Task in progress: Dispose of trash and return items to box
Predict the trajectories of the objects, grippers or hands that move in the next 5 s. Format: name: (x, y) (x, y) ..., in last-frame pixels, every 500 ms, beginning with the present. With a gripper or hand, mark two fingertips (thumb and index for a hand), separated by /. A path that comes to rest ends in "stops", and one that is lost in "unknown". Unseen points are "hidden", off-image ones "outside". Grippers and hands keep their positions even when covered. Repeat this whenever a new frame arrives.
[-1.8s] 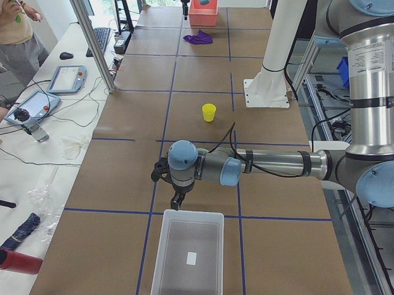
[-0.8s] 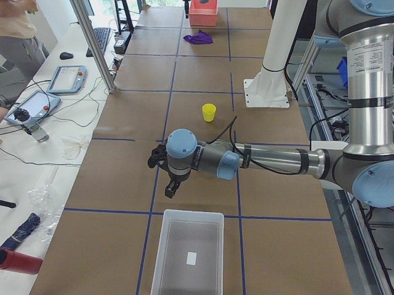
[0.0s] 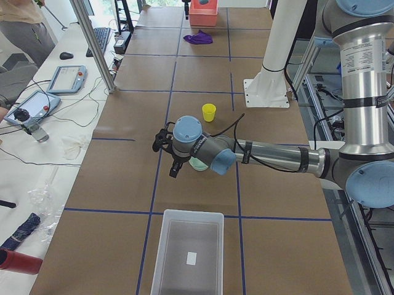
yellow cup: (209, 112) (209, 112) (209, 112) (209, 112) (209, 112) (209, 112) (208, 112) (207, 111) (206, 110) (202, 108) (196, 105)
hand on the right: (39, 2)/(42, 6) (48, 17)/(52, 19) (56, 32)/(61, 33) (65, 47)/(70, 47) (66, 49)/(71, 50) (65, 51)/(71, 53) (65, 52)/(71, 53) (64, 51)/(70, 52) (64, 51)/(69, 50) (75, 44)/(81, 44) (95, 33)/(101, 34)
robot's left gripper: (175, 172)/(184, 154) (188, 146)/(191, 129) (204, 121)/(204, 107) (209, 113)/(208, 102) (208, 116)/(207, 105) (208, 118)/(207, 109) (207, 120)/(206, 112) (206, 121)/(206, 115) (206, 120)/(205, 117) (205, 112)/(205, 111) (196, 109)/(196, 109)

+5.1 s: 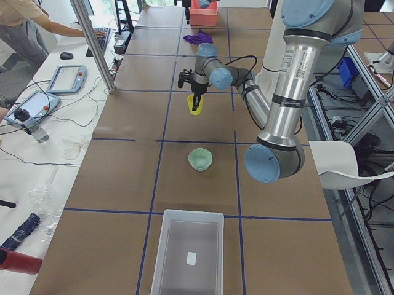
yellow cup: (195, 104) (185, 141) (174, 178) (169, 198) hidden hidden hidden hidden hidden hidden (196, 235)
hand on the right: (97, 31)/(103, 33) (85, 40)/(91, 41) (72, 48)/(78, 50) (66, 51)/(72, 52) (68, 47)/(74, 47) (70, 43)/(76, 42) (81, 38)/(87, 36) (97, 34)/(103, 34) (85, 41)/(91, 42) (73, 48)/(79, 49) (66, 52)/(72, 54)
robot's left gripper: (194, 111)/(194, 110) (178, 131)/(178, 131) (161, 179)/(162, 179) (169, 221)/(170, 220) (182, 234)/(182, 233) (189, 236)/(189, 235) (191, 239)/(192, 238) (193, 241)/(193, 240) (191, 245)/(197, 235) (179, 230)/(187, 218) (164, 206)/(173, 195)

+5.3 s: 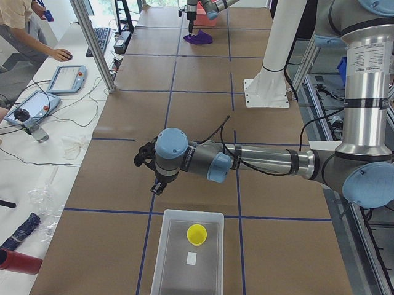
purple cloth: (198, 38) (198, 36) (198, 35) (198, 28) (199, 14) (199, 1) (204, 3) (206, 7) (206, 12) stops
robot's left gripper: (160, 192)/(168, 181) (163, 176)/(169, 165) (173, 161)/(177, 152) (179, 155)/(182, 146) (180, 154)/(183, 144) (181, 156)/(183, 145) (185, 164)/(188, 152) (197, 171)/(200, 159) (203, 177)/(206, 165) (204, 174)/(206, 165) (204, 165)/(204, 165)
robot's right gripper: (191, 38)/(192, 34) (194, 43)/(195, 40) (197, 37)/(197, 37) (194, 19)/(195, 18) outside outside outside outside (203, 1)/outside (194, 2)/outside (193, 5)/(191, 1)

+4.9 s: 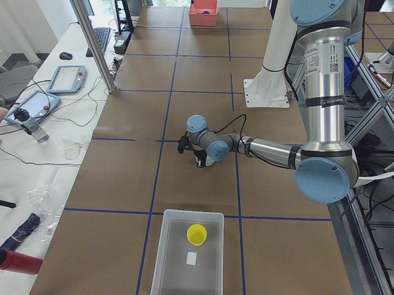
pale green bowl: (204, 155) (196, 188) (188, 221) (183, 251) (186, 271) (186, 272) stops
robot's left gripper: (204, 166)/(204, 165) (196, 170)/(196, 169) (178, 214)/(178, 213) (173, 268)/(174, 267) (180, 287)/(180, 286) (184, 288)/(184, 286) (175, 283)/(179, 268) (155, 228)/(165, 204) (161, 180)/(169, 161) (174, 171)/(182, 153) (185, 170)/(192, 152)
robot's right gripper: (193, 5)/(191, 1) (192, 9)/(191, 5) (190, 18)/(190, 15) (192, 23)/(191, 19) (192, 23)/(192, 19) (192, 23)/(192, 19) (192, 23)/(192, 19) (192, 19)/(192, 14) (191, 11)/(192, 7) (193, 10)/(193, 4) (196, 10)/(196, 5)

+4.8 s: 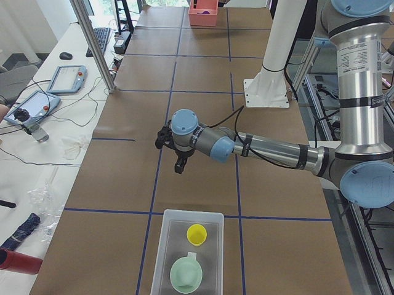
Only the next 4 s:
robot's left gripper: (181, 170)/(189, 152) (189, 172)/(196, 154) (191, 175)/(197, 156) (197, 179)/(203, 159) (198, 181)/(204, 162) (191, 186)/(197, 167) (177, 196)/(183, 177) (171, 196)/(178, 176) (168, 191)/(176, 171)

